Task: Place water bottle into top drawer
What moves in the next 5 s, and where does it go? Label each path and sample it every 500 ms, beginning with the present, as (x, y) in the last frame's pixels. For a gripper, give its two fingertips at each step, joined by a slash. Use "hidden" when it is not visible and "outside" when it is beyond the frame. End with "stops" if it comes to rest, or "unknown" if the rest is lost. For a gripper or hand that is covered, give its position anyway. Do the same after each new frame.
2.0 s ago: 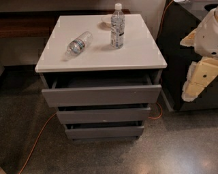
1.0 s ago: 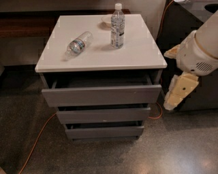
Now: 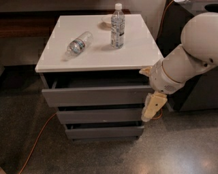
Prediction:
gray drawer: (102, 90) (102, 90) (102, 90) (102, 90) (102, 90) (102, 90) (102, 90) (102, 90) (102, 90) (102, 92) (102, 96)
gripper: (140, 72)/(144, 120) (139, 73)/(143, 120) (133, 74)/(139, 118) (129, 75)/(135, 116) (127, 77)/(134, 115) (126, 78)/(133, 114) (125, 78)/(133, 112) (123, 81)/(129, 108) (121, 83)/(126, 104) (121, 88)/(123, 101) (121, 95)/(123, 105)

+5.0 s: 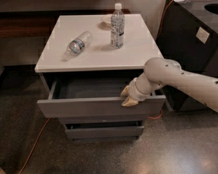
gray drawer: (102, 96) (102, 98) (102, 99) (102, 99) (102, 99) (102, 99) (102, 99) (102, 100) (102, 102) stops
gripper: (121, 95)/(123, 105) (121, 98)/(123, 108) (121, 100)/(122, 110) (121, 100)/(122, 110) (121, 100)/(122, 110) (121, 100)/(122, 110) (121, 100)/(122, 110) (121, 102)/(122, 112) (121, 104)/(122, 115) (120, 106)/(121, 116) (120, 107)/(120, 117)

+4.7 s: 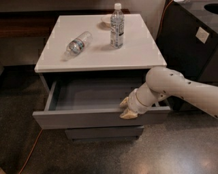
gripper: (120, 106)/(121, 117) (119, 107)/(120, 117) (118, 104)/(119, 117) (116, 100)/(117, 117) (115, 88)/(118, 113) (116, 81)/(118, 105) (115, 89)/(116, 98) (115, 95)/(116, 97) (116, 100)/(117, 102) (117, 104)/(118, 106) (117, 107)/(118, 109)

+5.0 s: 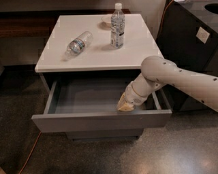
gray drawer: (102, 104) (102, 106) (102, 108) (102, 109) (102, 111) stops
gripper: (117, 107)/(118, 109) (116, 111)/(117, 113) (114, 115)/(115, 117) (114, 116)/(115, 119) (113, 120)/(114, 122) (108, 107)/(109, 109) (101, 97)/(102, 99) (93, 85)/(95, 89) (84, 66)/(97, 87) (76, 48)/(100, 84) (71, 42)/(98, 76)

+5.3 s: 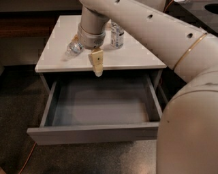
small clear water bottle with blue and red label: (79, 45) (79, 45) (79, 45) (79, 45) (79, 45) (79, 45) (79, 45) (78, 43) (77, 42) (73, 41) (65, 38)
gripper: (72, 41)/(99, 75) (71, 37)/(99, 70) (68, 33)/(98, 62) (63, 29)/(96, 55) (60, 30)/(93, 54) (57, 33)/(91, 54) (55, 36)/(89, 55) (59, 39)/(84, 53) (62, 42)/(79, 51) (61, 42)/(73, 50) (51, 38)/(65, 48)

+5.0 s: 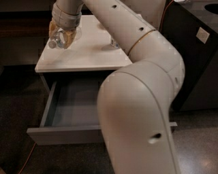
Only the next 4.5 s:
small clear water bottle with blue and red label: (65, 38) (62, 44) (64, 55) (68, 63) (69, 66) (72, 74) (79, 86) (85, 94) (91, 102) (96, 102)
gripper: (51, 38)/(65, 48) (47, 44)/(64, 56) (48, 55)/(66, 67) (54, 65)/(72, 75) (54, 69)/(73, 79) (58, 78)/(78, 86) (65, 90)/(85, 96) (73, 99)/(92, 103) (81, 107)/(98, 109) (87, 107)/(103, 108)

